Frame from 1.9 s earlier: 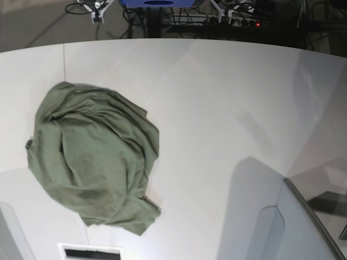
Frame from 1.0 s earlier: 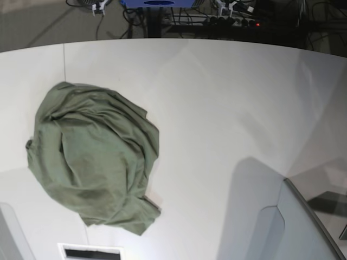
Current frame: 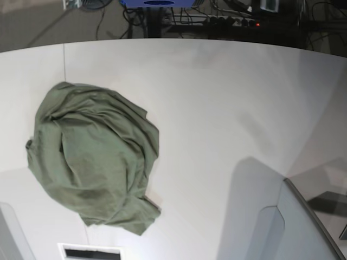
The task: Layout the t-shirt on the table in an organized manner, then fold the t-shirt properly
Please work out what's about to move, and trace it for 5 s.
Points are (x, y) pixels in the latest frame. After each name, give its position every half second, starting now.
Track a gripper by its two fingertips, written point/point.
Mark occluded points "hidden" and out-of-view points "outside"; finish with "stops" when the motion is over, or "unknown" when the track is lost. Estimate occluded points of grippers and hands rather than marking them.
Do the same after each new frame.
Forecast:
green t-shirt: (96, 155) (96, 155) (96, 155) (96, 155) (97, 154) (109, 145) (123, 132) stops
robot's left gripper: (257, 12)/(257, 12) (274, 70)/(274, 70) (267, 117)/(267, 117) (269, 117)/(263, 117) (274, 116)/(265, 116) (273, 117)/(264, 118) (273, 120)/(265, 120) (279, 105)/(270, 105) (281, 96)/(272, 97) stops
robot's right gripper: (91, 2)/(91, 2) (69, 100)/(43, 99) (32, 160)/(13, 151) (45, 158)/(28, 149) (47, 153)/(47, 153) (132, 109)/(131, 109) (166, 86)/(152, 92) (150, 139)/(133, 144) (99, 164)/(84, 161) (95, 151)/(81, 148) (83, 155)/(81, 154)

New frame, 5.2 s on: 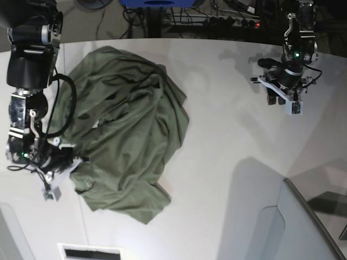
green t-shirt: (123, 132) (121, 133) (130, 126) (138, 120) (147, 113) stops
robot's left gripper: (280, 102)/(271, 102) (274, 116)/(266, 116) (277, 115)/(269, 115) (326, 127)/(318, 128) (302, 132)/(294, 132) (255, 163)/(245, 162) (225, 146)/(216, 145) (207, 157)/(198, 156) (211, 155)/(200, 155) (216, 153)/(197, 155) (212, 138)/(194, 140)
robot's right gripper: (77, 170)/(75, 169) (74, 196)/(72, 196) (145, 195)/(142, 196) (247, 107)/(245, 109) (243, 91)/(230, 100) (190, 132)/(174, 136) (183, 130)/(168, 134) (183, 128)/(167, 132) (182, 125)/(167, 129) stops

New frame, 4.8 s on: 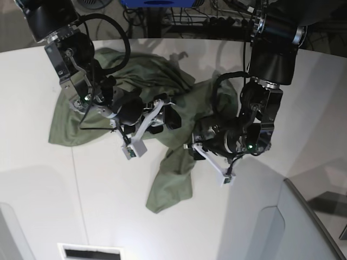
green t-shirt: (147, 113) (147, 113) (147, 113) (147, 113) (150, 114) (160, 118) (188, 121) stops
robot's left gripper: (211, 150)/(193, 151) (208, 139)/(190, 140) (206, 150)/(188, 151) (196, 141)/(183, 142) (195, 152)/(194, 152) (252, 172)/(251, 172) (288, 169)/(284, 170) (329, 167)/(313, 175) (324, 101)/(324, 101) (324, 79)/(324, 79) (324, 79)/(324, 79)
robot's right gripper: (182, 125)/(167, 129) (182, 125)/(167, 129) (183, 125)/(167, 129) (183, 125)/(167, 129) (183, 125)/(167, 129) (182, 125)/(167, 129) (167, 141)/(151, 143) (128, 168)/(113, 163) (164, 158)/(148, 158) (195, 151)/(179, 153) (182, 148)/(180, 148)

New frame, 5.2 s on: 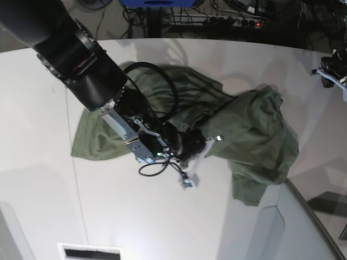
robot's left gripper: (326, 84)/(326, 84) (329, 87)/(329, 87) (326, 85)/(326, 85) (326, 85)/(326, 85) (326, 85)/(326, 85) (326, 85)/(326, 85) (329, 101)/(329, 101) (329, 107)/(329, 107) (329, 101)/(329, 101) (331, 107)/(331, 107) (332, 117)/(332, 117)
robot's right gripper: (204, 150)/(203, 150) (195, 153)/(178, 152) (185, 153)/(163, 151) (187, 152)/(170, 151) (189, 149)/(172, 147) (194, 150)/(193, 150) (227, 102)/(227, 103) (216, 128)/(184, 135) (199, 133)/(185, 137) (214, 115)/(214, 115) (198, 59)/(198, 59)

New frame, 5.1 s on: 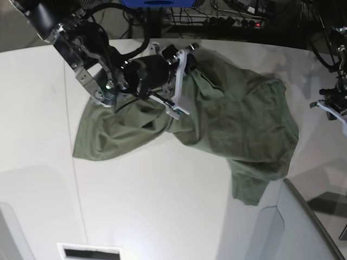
green t-shirt: (195, 115) (195, 115) (195, 115) (195, 115) (196, 115) (200, 122) (204, 138) (198, 143) (183, 138) (181, 138) (180, 138)
robot's left gripper: (329, 119)/(329, 119) (279, 140)/(279, 140) (282, 124)/(282, 124) (283, 122)/(283, 122) (283, 122)/(283, 122) (288, 123)/(288, 123) (290, 125)/(290, 125) (291, 129)/(291, 129) (292, 129)/(292, 129) (274, 131)/(274, 131) (211, 122)/(210, 122)
robot's right gripper: (197, 62)/(197, 62) (199, 82)/(180, 90) (125, 172)/(109, 163) (101, 171)/(88, 157) (88, 159)/(84, 154) (98, 176)/(98, 175) (125, 249)/(124, 248) (42, 160)/(42, 159) (31, 141)/(21, 131) (106, 143)/(98, 142) (99, 157)/(97, 156)

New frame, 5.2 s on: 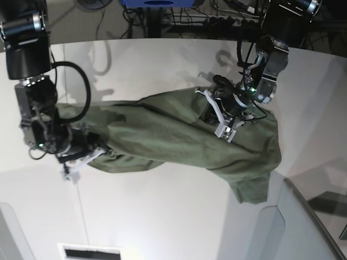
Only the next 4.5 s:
green t-shirt: (179, 138) (179, 136) (178, 134) (164, 126) (159, 123) (157, 123) (155, 126) (152, 129) stops
robot's left gripper: (208, 118)/(208, 118) (216, 104)/(216, 104) (217, 100)/(216, 100) (221, 82)/(221, 81) (232, 79)/(232, 79) (237, 120)/(237, 120) (237, 93)/(237, 93) (238, 85)/(238, 85) (238, 139)/(238, 139) (265, 160)/(265, 160)
robot's right gripper: (105, 152)/(102, 151) (112, 160)/(109, 159) (106, 155)/(103, 154) (70, 169)/(68, 168) (57, 192)/(55, 191) (103, 163)/(100, 162) (83, 161)/(80, 159) (71, 184)/(69, 183) (138, 174)/(135, 174) (176, 109)/(174, 109)

